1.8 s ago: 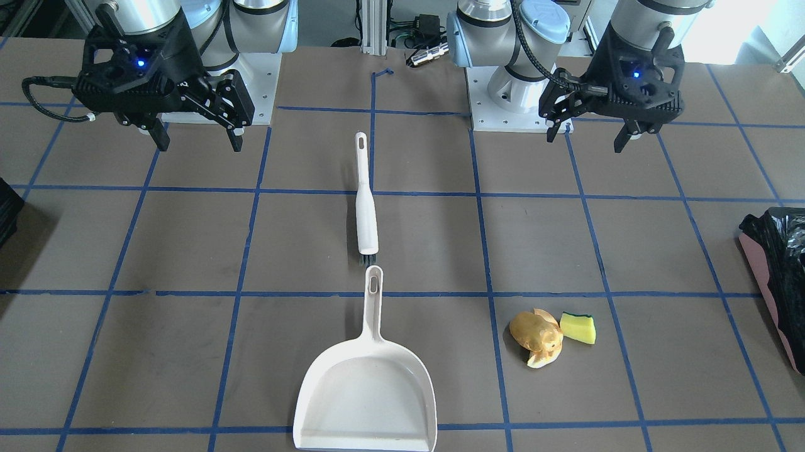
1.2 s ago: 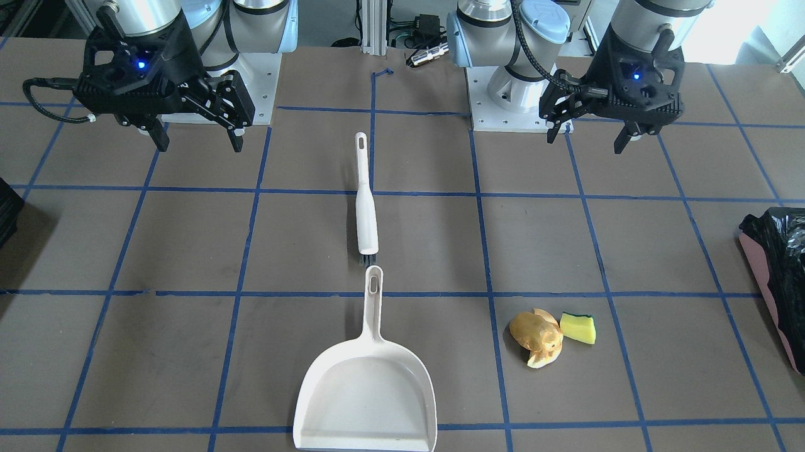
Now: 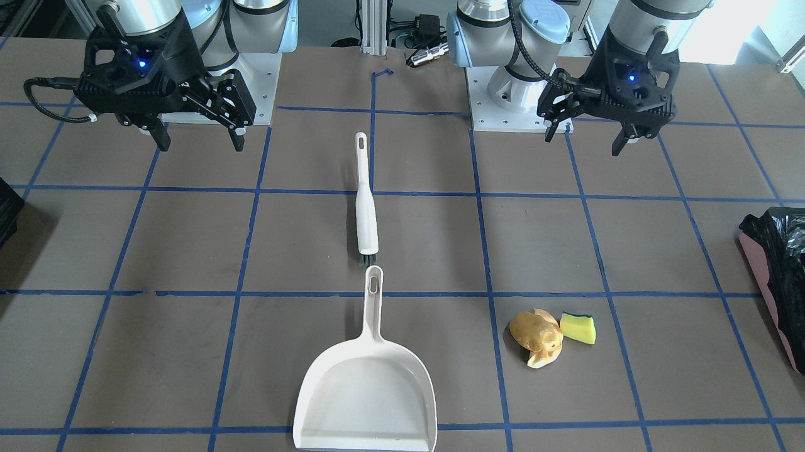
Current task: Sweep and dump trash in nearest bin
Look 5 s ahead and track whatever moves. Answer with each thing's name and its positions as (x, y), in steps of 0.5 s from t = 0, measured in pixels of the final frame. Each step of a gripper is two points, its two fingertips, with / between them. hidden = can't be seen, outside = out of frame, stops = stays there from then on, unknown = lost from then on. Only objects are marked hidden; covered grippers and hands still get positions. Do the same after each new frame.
white hand brush: (366, 205) (366, 205) (366, 205) (366, 205) (366, 205) (366, 205) (366, 205) (359, 206) (349, 207) (341, 208) (341, 208)
white dustpan: (366, 384) (366, 384) (366, 384) (366, 384) (366, 384) (366, 384) (366, 384) (366, 384) (366, 384) (373, 384) (417, 384)
robot's left gripper: (609, 153)/(549, 140) (610, 155)/(550, 143) (612, 175)/(551, 164) (597, 219)/(537, 207) (560, 271)/(498, 261) (475, 299)/(417, 289) (428, 312)/(374, 303) (399, 304)/(352, 299) (393, 302)/(352, 296) (388, 302)/(356, 298) (385, 299)/(368, 296)
robot's right gripper: (238, 147)/(169, 147) (239, 147)/(171, 147) (289, 131)/(226, 135) (362, 114)/(312, 121) (376, 130)/(334, 136) (377, 150)/(339, 154) (370, 154)/(352, 155) (371, 152)/(359, 153) (370, 154)/(359, 152) stops

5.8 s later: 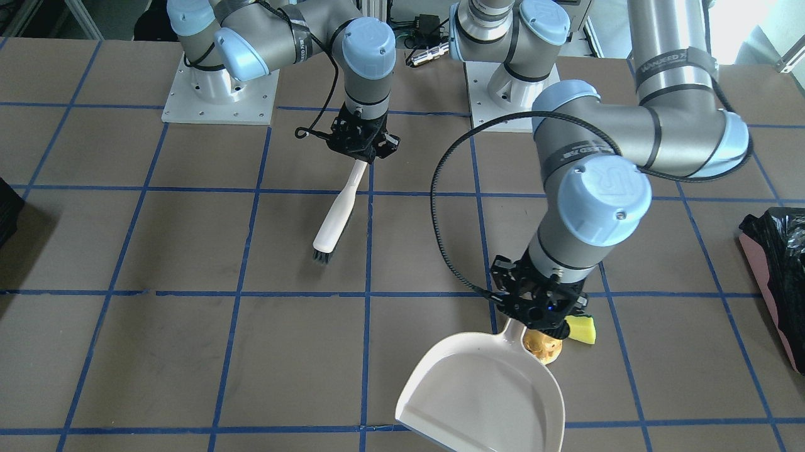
white hand brush: (341, 208) (362, 236) (405, 245) (449, 253) (475, 257) (475, 257) (478, 259) (489, 268) (501, 277) (517, 284) (541, 287)
white dustpan: (487, 384) (549, 373) (592, 349) (633, 324) (659, 304) (669, 294) (687, 289) (686, 301) (685, 313) stops
brown potato: (540, 340) hidden hidden hidden (566, 318) (566, 318) (567, 318) (567, 318) (567, 318) (572, 324) (581, 339)
curved croissant: (548, 349) hidden hidden hidden (575, 342) (575, 342) (575, 343) (575, 343) (575, 343) (581, 346) (595, 354)
yellow-green sponge: (577, 328) (577, 328) hidden hidden hidden (612, 317) stops
robot's left gripper: (528, 308)/(510, 299) (611, 308)/(594, 296) (675, 301)/(662, 286) (733, 296)/(723, 280) (746, 280)/(735, 264) (761, 275)/(751, 259) (784, 285)/(777, 269) (791, 301)/(784, 285) (779, 309)/(772, 293) (762, 315)/(755, 299) (760, 314)/(754, 298)
robot's right gripper: (370, 162)/(359, 158) (397, 184)/(386, 179) (463, 204)/(452, 198) (502, 209)/(491, 203) (507, 210)/(496, 204) (506, 210)/(495, 205) (507, 211)/(496, 205) (516, 220)/(505, 214) (529, 227)/(518, 221) (544, 234)/(533, 228) (553, 231)/(541, 227)

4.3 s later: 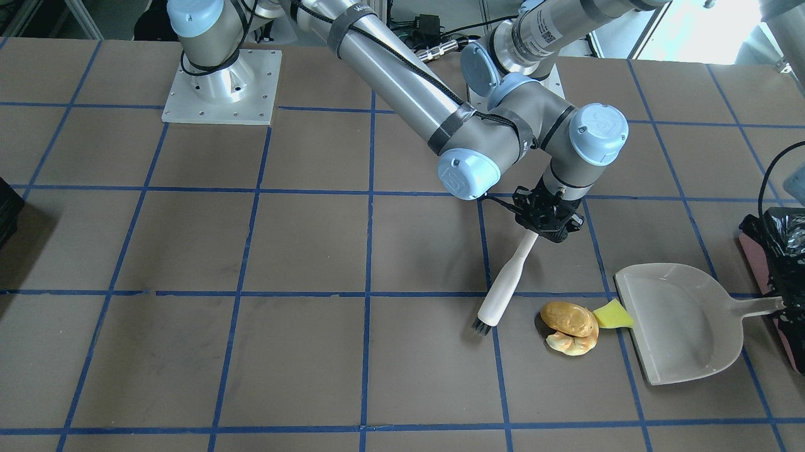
white hand brush: (507, 282) (531, 286) (554, 289) (570, 288) (578, 283) (586, 279) (574, 300) (562, 322) (550, 343) (582, 342) (614, 341)
white dustpan: (684, 320) (682, 318) (679, 316) (676, 315) (672, 316) (668, 316) (668, 316) (669, 316) (669, 316) (678, 331) (686, 347)
brown potato: (567, 318) (577, 332) (587, 347) (592, 361) (593, 374) (594, 387) (594, 387) (594, 387) (594, 387) (617, 392) (641, 398)
curved croissant: (575, 343) (588, 350) (602, 358) (612, 368) (617, 379) (623, 390) (623, 390) (623, 390) (623, 390) (627, 400) (632, 409)
yellow-green sponge: (613, 315) (613, 316) (613, 316) (608, 321) (598, 331) (589, 340) (587, 340) (586, 340) (585, 340) (603, 345) (621, 350)
robot's left gripper: (768, 315)/(761, 299) (761, 314)/(755, 298) (759, 314)/(753, 298) (758, 313)/(752, 297) (751, 313)/(746, 297) (749, 314)/(744, 298) (749, 314)/(743, 298) (749, 314)/(744, 298) (752, 315)/(746, 299) (781, 331)/(774, 314) (779, 345)/(772, 328)
robot's right gripper: (538, 232)/(527, 226) (549, 234)/(537, 228) (562, 228)/(550, 225) (583, 221)/(570, 222) (586, 213)/(574, 216) (584, 212)/(571, 212) (569, 246)/(556, 242) (564, 284)/(550, 279) (566, 271)/(553, 268) (577, 258)/(564, 260) (584, 258)/(572, 263)

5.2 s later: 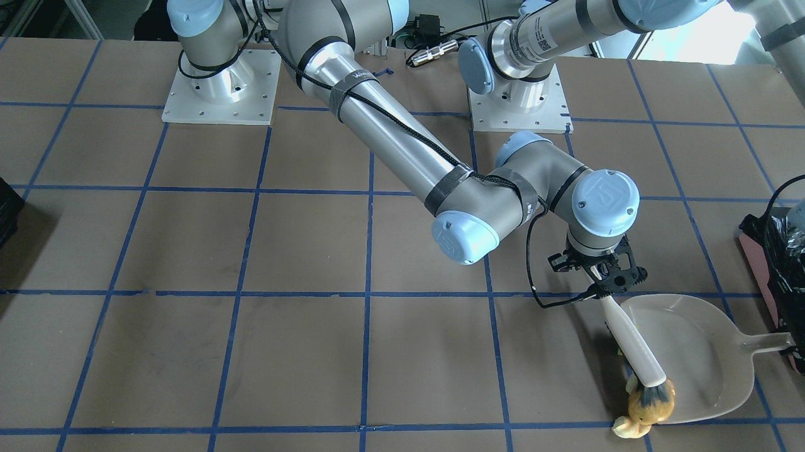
white hand brush: (630, 340) (655, 324) (673, 308) (626, 324) (588, 340) (585, 344) (590, 350) (604, 357) (618, 364) (636, 356) (659, 330)
brown potato: (653, 401) (673, 390) (673, 389) (672, 389) (671, 389) (670, 389) (669, 389) (669, 389) (669, 389) (680, 385) (702, 377)
curved croissant: (634, 413) (633, 410) (633, 409) (633, 409) (633, 409) (633, 409) (633, 412) (634, 417) (636, 422) (631, 409) (620, 375)
yellow-green sponge: (630, 353) (640, 329) (645, 332) (645, 333) (645, 333) (644, 333) (644, 333) (645, 333) (645, 333) (653, 328) (670, 318)
robot's right gripper: (588, 260)/(576, 265) (608, 249)/(596, 255) (630, 234)/(617, 240) (614, 250)/(600, 253) (606, 271)/(592, 267) (610, 279)/(597, 273) (609, 277)/(595, 275) (608, 285)/(593, 286) (608, 287)/(594, 288) (619, 274)/(606, 278) (631, 254)/(618, 259)

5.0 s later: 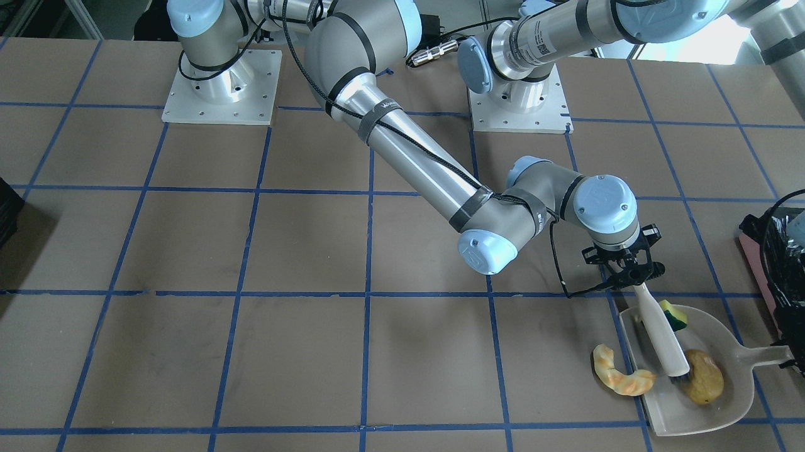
white hand brush: (659, 330) (657, 332) (656, 334) (620, 353) (599, 364) (613, 358) (621, 352) (630, 346) (594, 350) (527, 323) (467, 297)
white dustpan: (696, 367) (693, 368) (691, 369) (691, 369) (691, 369) (691, 369) (694, 367) (698, 365) (701, 353) (727, 322) (757, 292)
brown potato: (702, 377) (700, 376) (698, 376) (697, 375) (697, 375) (697, 375) (705, 373) (712, 370) (722, 358) (733, 340) hidden
curved croissant: (620, 375) (620, 375) (620, 375) (622, 377) (629, 379) (646, 383) (657, 377) (668, 372) (677, 357) (688, 339) hidden
yellow-green sponge: (670, 318) (668, 328) (666, 339) (664, 342) (663, 342) (663, 341) (674, 338) (685, 335) (697, 323) (708, 305) hidden
robot's left gripper: (779, 364)/(771, 347) (779, 366)/(771, 348) (777, 366)/(769, 348) (775, 365)/(768, 348) (775, 365)/(767, 348) (775, 365)/(767, 348) (775, 365)/(767, 348) (779, 364)/(771, 346) (790, 350)/(782, 333) outside outside
robot's right gripper: (630, 256)/(617, 260) (647, 238)/(634, 242) (637, 256)/(623, 259) (613, 293)/(598, 293) (597, 301)/(582, 300) (604, 285)/(591, 286) (629, 258)/(616, 262) (625, 256)/(612, 261) (577, 270)/(563, 272) (505, 243)/(492, 245) (428, 214)/(415, 214)

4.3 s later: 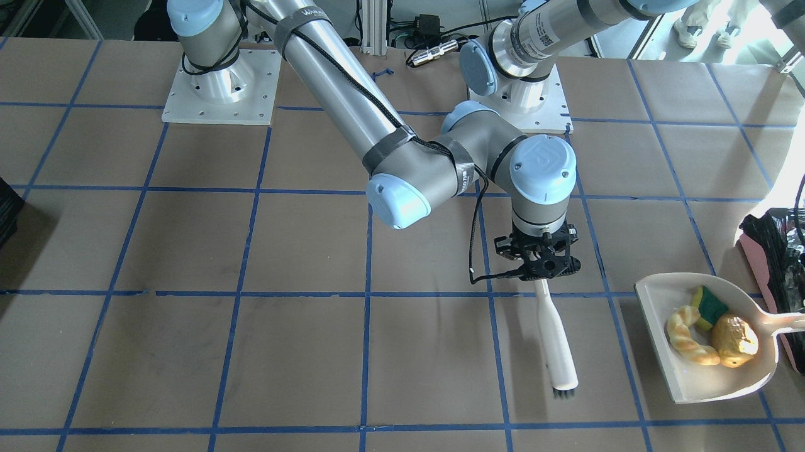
white hand brush: (553, 335) (493, 308) (433, 282) (373, 255) (370, 246) (369, 239) (369, 232) (373, 229) (377, 227) stops
white dustpan: (713, 335) (743, 305) (774, 276) (804, 246) hidden hidden hidden hidden hidden hidden (804, 276)
robot's left gripper: (803, 333)/(795, 316) outside outside outside outside outside outside outside outside outside outside
robot's right gripper: (539, 259)/(525, 261) (460, 224)/(447, 224) (400, 202)/(387, 202) (380, 191)/(367, 190) (375, 179)/(363, 178) (374, 168)/(362, 167) (374, 167)/(362, 167) (378, 169)/(360, 168) (380, 169)/(358, 168) (381, 169)/(359, 168) (387, 174)/(361, 174)

